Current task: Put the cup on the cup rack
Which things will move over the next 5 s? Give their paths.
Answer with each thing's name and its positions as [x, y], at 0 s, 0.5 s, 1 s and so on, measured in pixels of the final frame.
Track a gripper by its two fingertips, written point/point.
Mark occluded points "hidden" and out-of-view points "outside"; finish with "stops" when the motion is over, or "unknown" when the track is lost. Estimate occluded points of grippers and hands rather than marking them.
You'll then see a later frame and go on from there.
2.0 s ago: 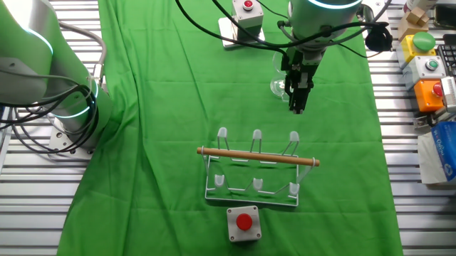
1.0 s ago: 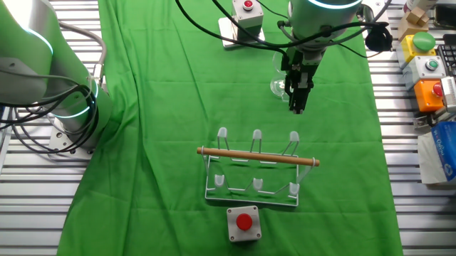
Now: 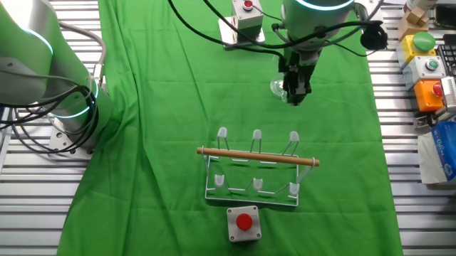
gripper: [288, 79]/[291, 104] [290, 89]/[291, 95] [290, 92]/[290, 92] [290, 92]/[290, 92] [290, 92]/[290, 92] [290, 92]/[290, 92] [290, 92]/[290, 92] [290, 92]/[290, 92] [290, 92]/[290, 92] [295, 69]/[295, 69] [302, 58]/[305, 59]

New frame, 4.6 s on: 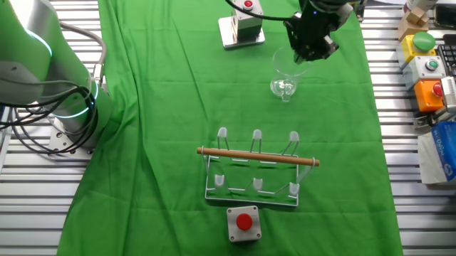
clear glass mug: [288, 73] [288, 73] [288, 73] [288, 73] [288, 73] [288, 73] [287, 73] [285, 73] [284, 72] [290, 76] [299, 81]
gripper: [302, 59]/[303, 59] [311, 55]/[323, 61] [313, 54]/[328, 60] [312, 53]/[326, 59] [310, 55]/[325, 61] [301, 60]/[316, 66] [297, 57]/[311, 62] [298, 61]/[304, 63] [299, 58]/[300, 58] [303, 57]/[305, 57] [306, 62]/[308, 62]

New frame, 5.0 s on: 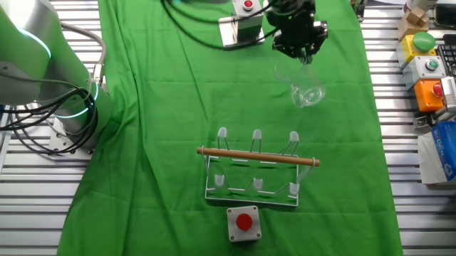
clear glass mug: [299, 81] [301, 83] [300, 85] [291, 86] stops
gripper: [306, 60]/[308, 60] [309, 66]/[310, 66] [304, 66]/[305, 66] [301, 67]/[303, 68] stops

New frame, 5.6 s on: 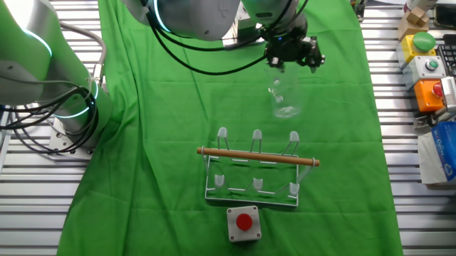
clear glass mug: [284, 91] [284, 92] [287, 91] [289, 91] [289, 91] [289, 90] [288, 92] [290, 94] [293, 97] stops
gripper: [285, 70]/[309, 70] [283, 69]/[313, 70] [287, 66]/[318, 66] [286, 65]/[317, 65] [287, 64]/[317, 65] [287, 63]/[316, 64] [281, 66]/[309, 69] [277, 70]/[304, 74] [281, 73]/[309, 76] [263, 75]/[291, 81] [275, 75]/[304, 81]

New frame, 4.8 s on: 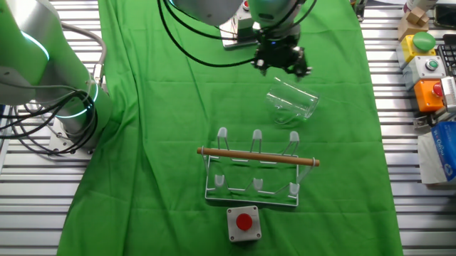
gripper: [266, 74]/[295, 79] [275, 70]/[312, 79] [277, 66]/[309, 79] [280, 68]/[307, 83] [283, 64]/[306, 85] [284, 59]/[306, 89] [287, 57]/[303, 90] [288, 59]/[302, 92] [296, 70]/[313, 102] [299, 74]/[313, 108] [294, 78]/[307, 112]

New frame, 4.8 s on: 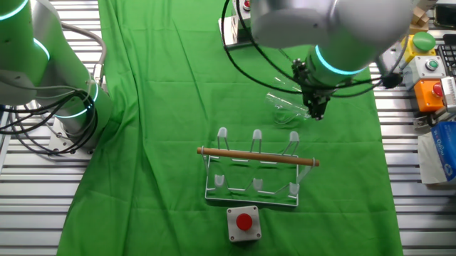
clear glass mug: [292, 99] [293, 99] [292, 96] [292, 92] [292, 89] stops
gripper: [296, 78]/[309, 112] [293, 76]/[307, 110] [294, 69]/[308, 102] [293, 62]/[306, 95] [288, 58]/[301, 91] [286, 58]/[299, 90] [294, 59]/[312, 90] [295, 55]/[316, 86] [285, 55]/[306, 86] [286, 55]/[307, 86] [294, 57]/[315, 88]

